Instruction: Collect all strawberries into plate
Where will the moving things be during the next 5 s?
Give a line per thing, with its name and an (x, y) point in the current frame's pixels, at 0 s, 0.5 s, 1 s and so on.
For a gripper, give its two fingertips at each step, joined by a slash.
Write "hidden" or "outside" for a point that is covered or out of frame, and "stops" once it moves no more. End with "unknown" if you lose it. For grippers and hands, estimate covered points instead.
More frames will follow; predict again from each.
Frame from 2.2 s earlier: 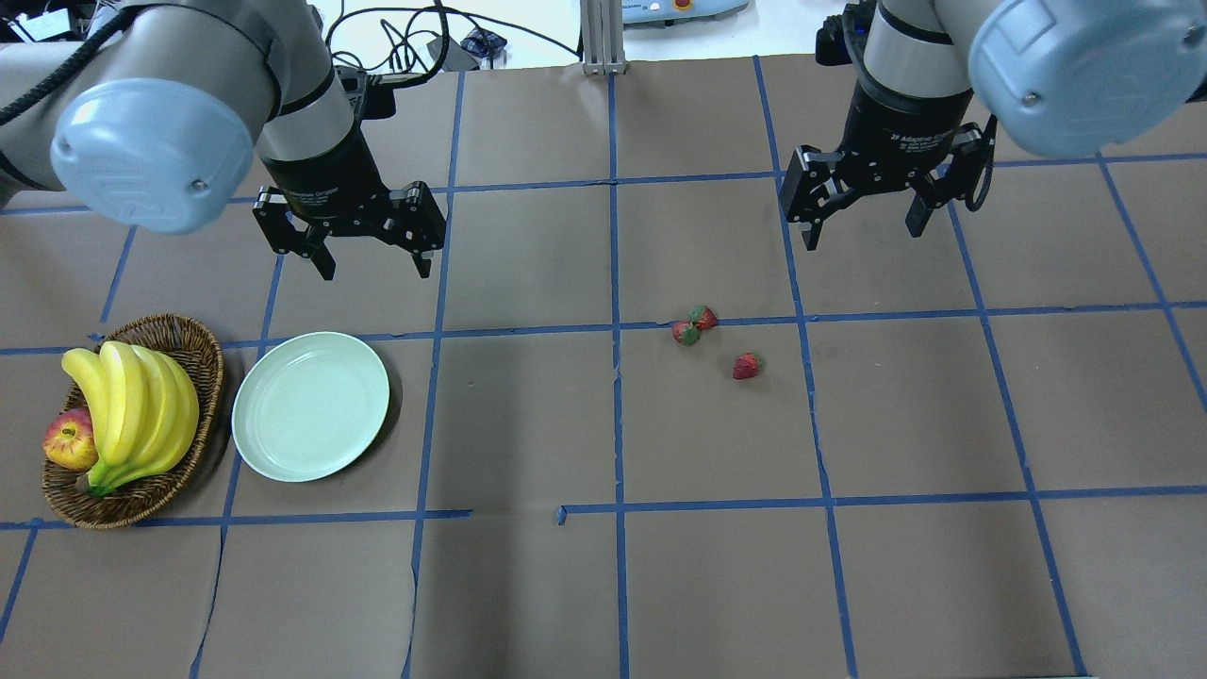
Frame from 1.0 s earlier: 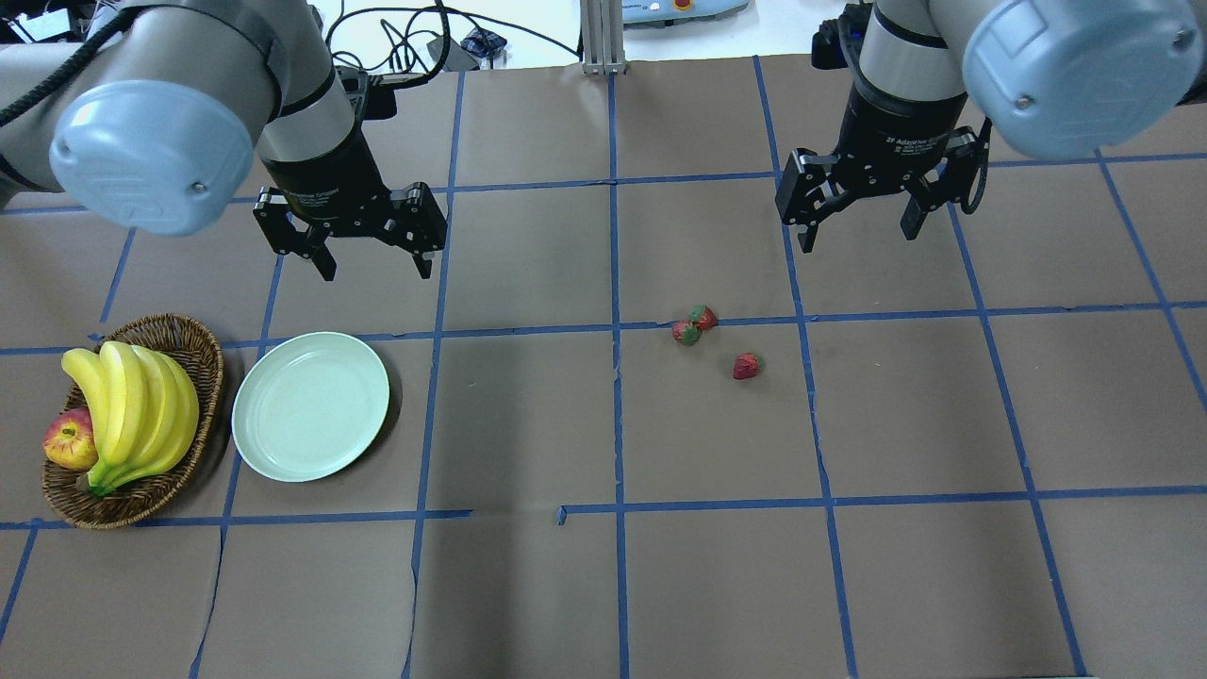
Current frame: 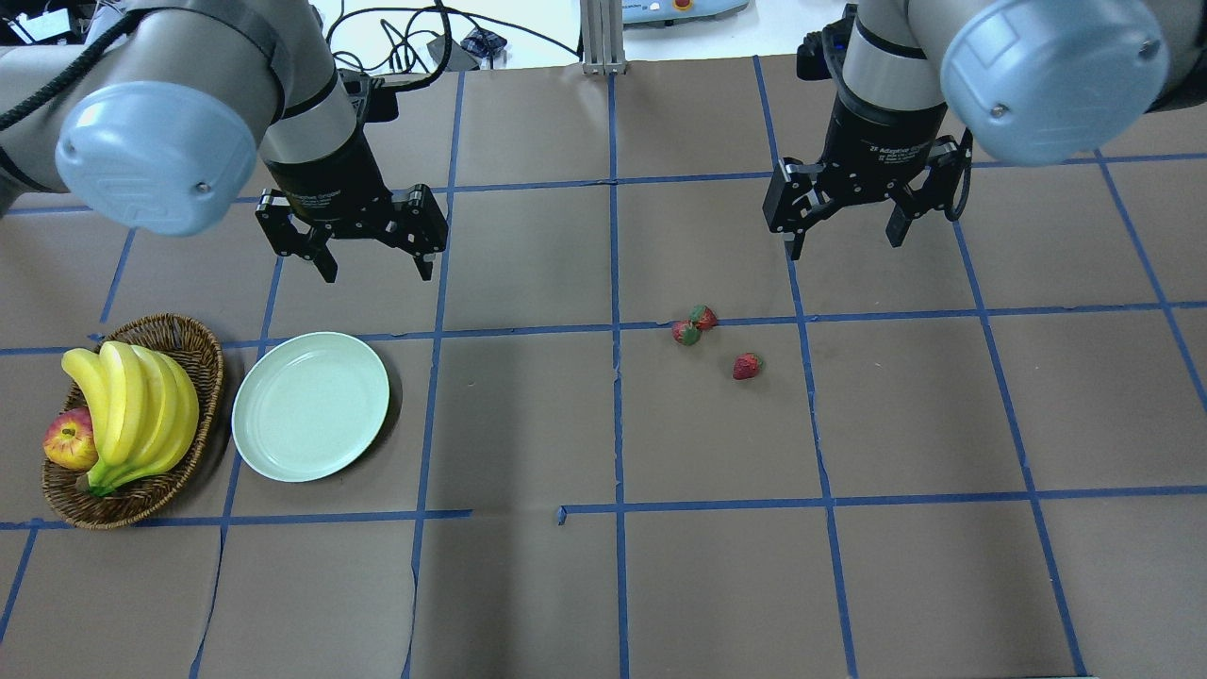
red strawberry: (747, 366) (747, 366) (747, 366) (747, 366) (747, 366) (748, 366) (745, 349) (737, 311) (669, 313) (606, 344) (580, 367)
robot's left gripper: (338, 277)/(425, 273) (341, 279)/(427, 276) (344, 289)/(430, 286) (345, 291)/(431, 288) (346, 291)/(431, 288) (344, 291)/(430, 288) (343, 290)/(429, 288) (340, 287)/(427, 285) (315, 268)/(400, 263) (302, 255)/(384, 247) (305, 257)/(387, 248)
robot's right gripper: (794, 253)/(885, 242) (740, 286)/(822, 274) (722, 331)/(793, 320) (719, 362)/(786, 350) (719, 374)/(780, 362) (725, 379)/(771, 368) (735, 371)/(760, 365) (726, 322)/(752, 316) (652, 323)/(679, 317) (581, 360)/(607, 354) (569, 387)/(594, 380)

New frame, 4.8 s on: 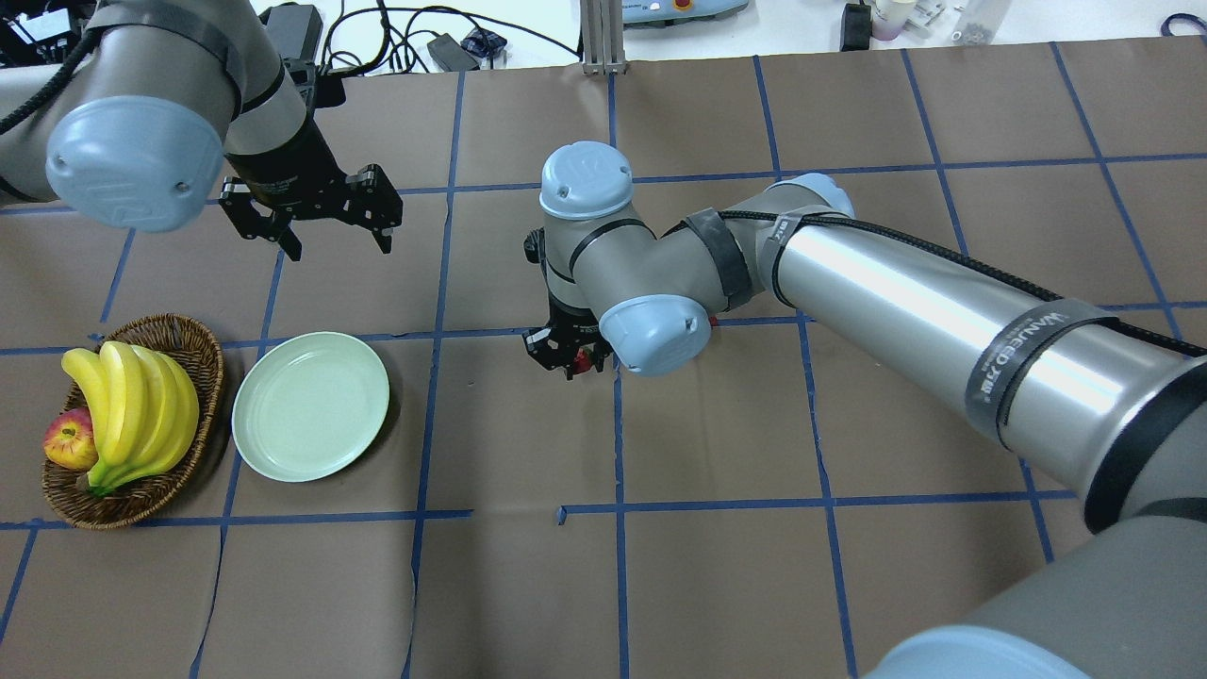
red strawberry: (583, 360) (572, 382) stops
red strawberry: (703, 319) hidden (703, 319) hidden (703, 319) (703, 319) (703, 319) (703, 319) (703, 319) (702, 303) (682, 280)
robot's right gripper: (569, 381)/(595, 374) (562, 393)/(602, 381) (562, 357)/(630, 338) (641, 295)/(713, 287) (684, 280)/(753, 291) (697, 283)/(757, 311) (696, 293)/(751, 324) (689, 293)/(742, 326) (692, 301)/(735, 328) (698, 298)/(715, 309) (689, 255)/(707, 267)

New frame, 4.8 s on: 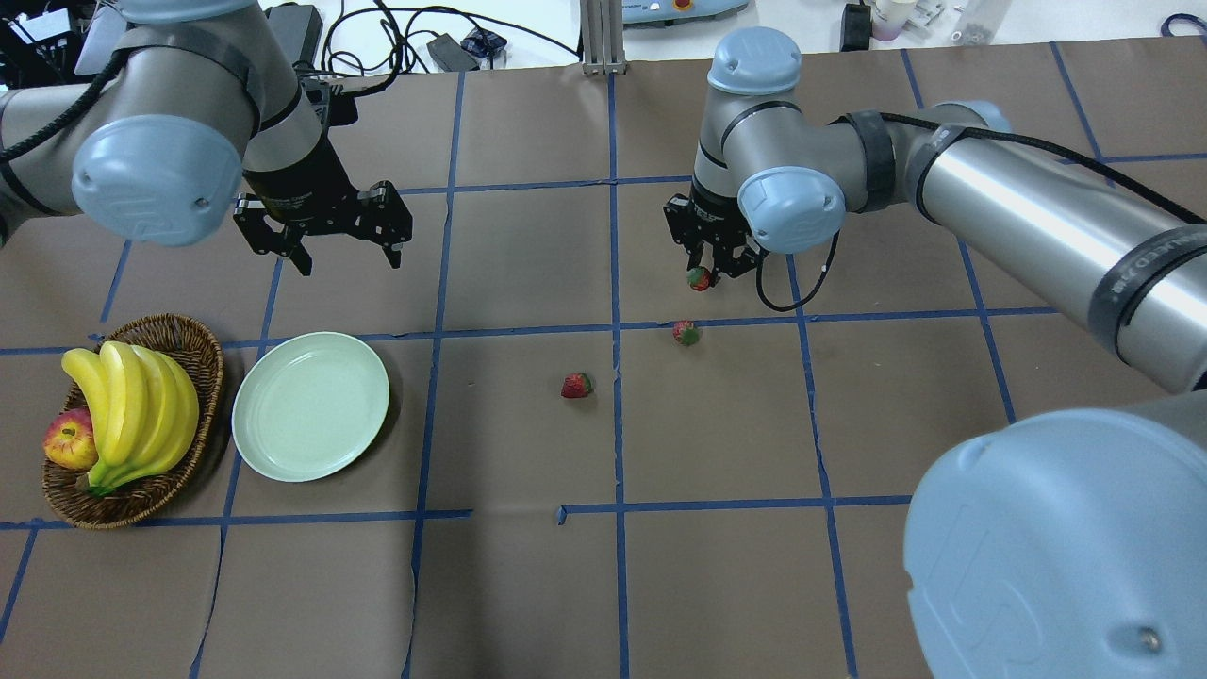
red strawberry: (700, 277) (644, 286) (598, 302) (570, 331) (542, 359) (530, 372) stops
robot's right gripper: (696, 268)/(714, 280) (639, 257)/(659, 268) (580, 298)/(600, 306) (533, 337)/(554, 344) (522, 359)/(544, 366) (504, 357)/(556, 371) (510, 317)/(581, 332) (617, 291)/(689, 287) (661, 297)/(728, 280) (662, 321)/(723, 303) (674, 344)/(722, 329)

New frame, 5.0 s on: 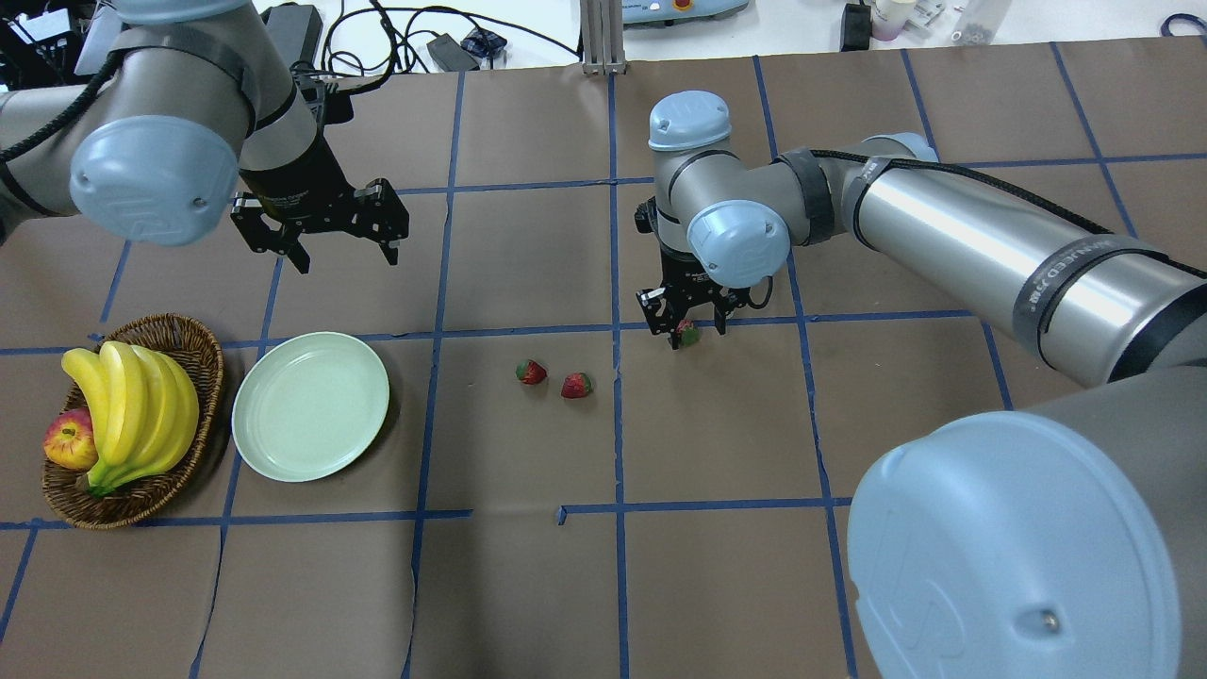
red strawberry: (685, 332) (691, 324) (682, 288) (655, 267) (566, 297) (514, 329) (489, 363) (489, 374) stops
robot's left gripper: (311, 268)/(392, 259) (310, 268)/(391, 259) (309, 267)/(390, 258) (301, 259)/(382, 250) (256, 255)/(336, 245) (247, 261)/(326, 250) stops
robot's right gripper: (674, 343)/(722, 328) (688, 346)/(709, 340) (683, 321)/(703, 315) (645, 286)/(668, 283) (556, 311)/(580, 308) (495, 357)/(519, 355) (478, 387)/(502, 385) (480, 397)/(503, 395) (484, 401)/(507, 399) (477, 399)/(523, 394) (467, 355)/(542, 350)

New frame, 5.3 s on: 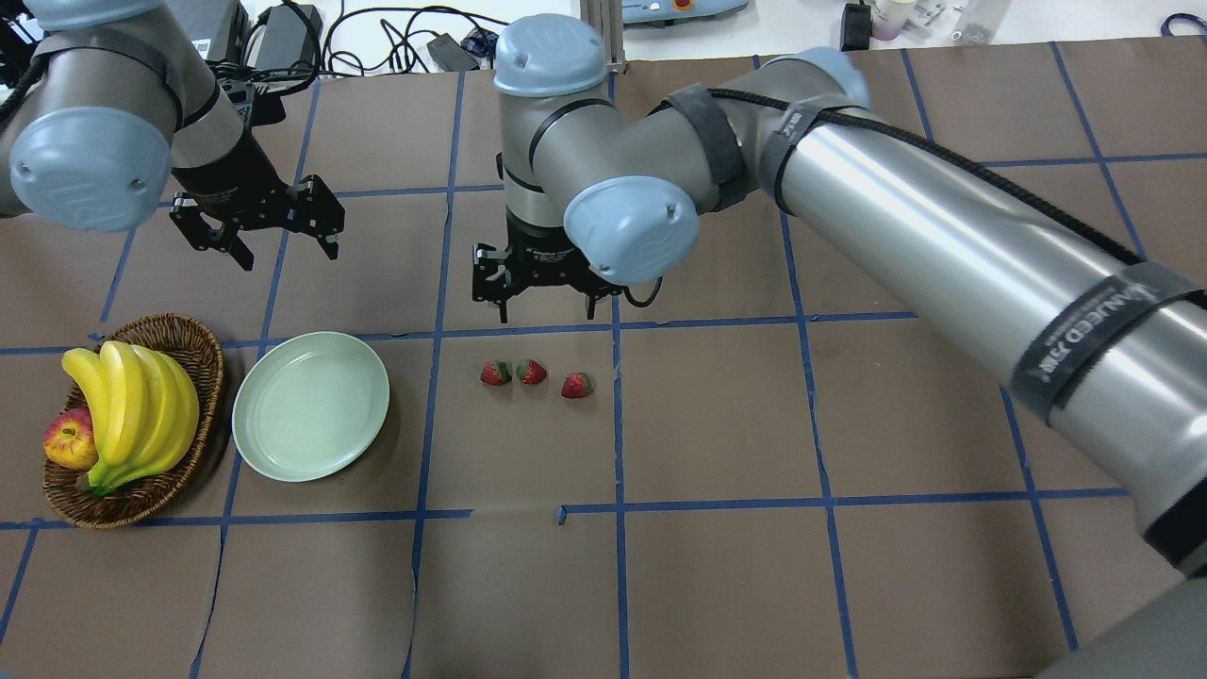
robot's left gripper: (255, 265)/(332, 254) (255, 263)/(333, 251) (273, 268)/(351, 250) (336, 278)/(413, 261) (407, 306)/(477, 289) (436, 334)/(503, 315) (462, 360)/(519, 325) (473, 377)/(527, 341) (465, 398)/(516, 367) (464, 402)/(510, 373) (476, 399)/(498, 387)
robot's right gripper: (505, 320)/(583, 317) (546, 295)/(625, 288) (606, 254)/(687, 250) (722, 208)/(809, 203) (768, 197)/(858, 191) (782, 203)/(872, 199) (783, 207)/(874, 204) (785, 212)/(876, 208) (785, 213)/(876, 210) (785, 226)/(874, 222) (786, 228)/(875, 224)

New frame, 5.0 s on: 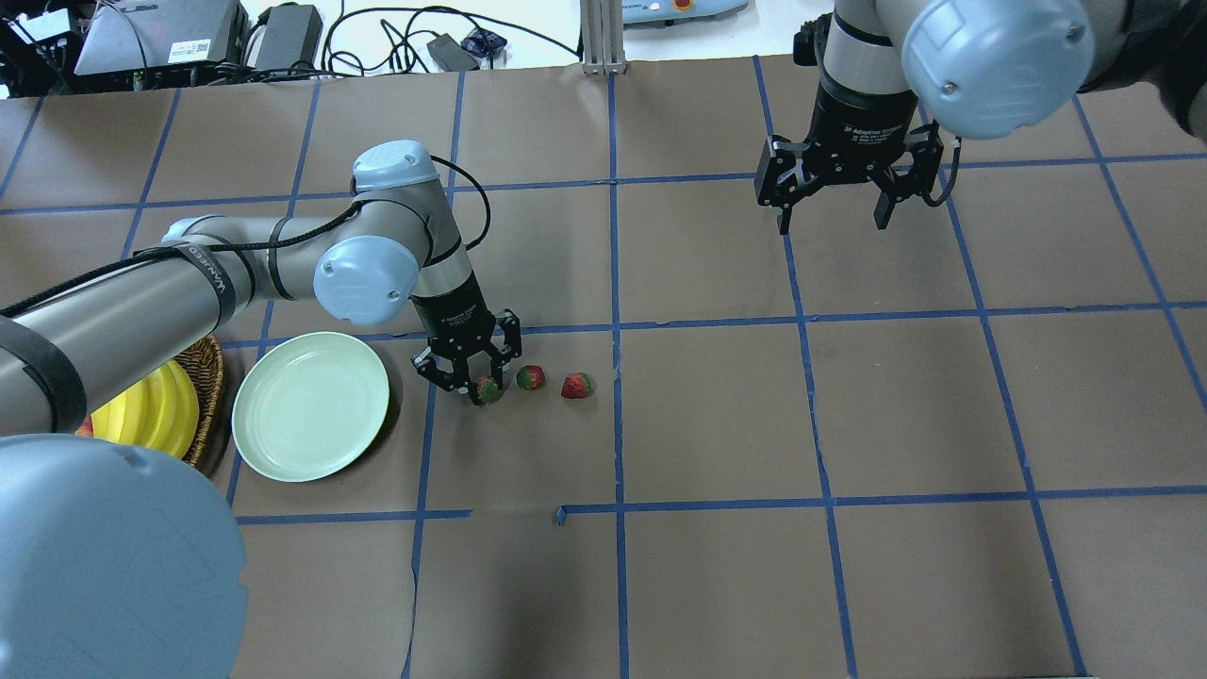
red strawberry: (485, 389) (411, 370) (340, 355) (320, 386) (299, 417) (283, 442) stops
robot's left gripper: (476, 399)/(499, 387) (444, 380)/(467, 372) (327, 363)/(353, 361) (269, 391)/(299, 393) (254, 385)/(326, 391) (335, 343)/(407, 338) (432, 347)/(500, 345) (483, 374)/(545, 374) (500, 379)/(549, 381) (514, 376)/(536, 377) (460, 348)/(484, 351)
robot's right gripper: (786, 228)/(875, 224) (788, 230)/(877, 225) (788, 232)/(877, 227) (786, 233)/(876, 229) (787, 232)/(876, 228) (787, 233)/(877, 229) (786, 245)/(874, 242) stops

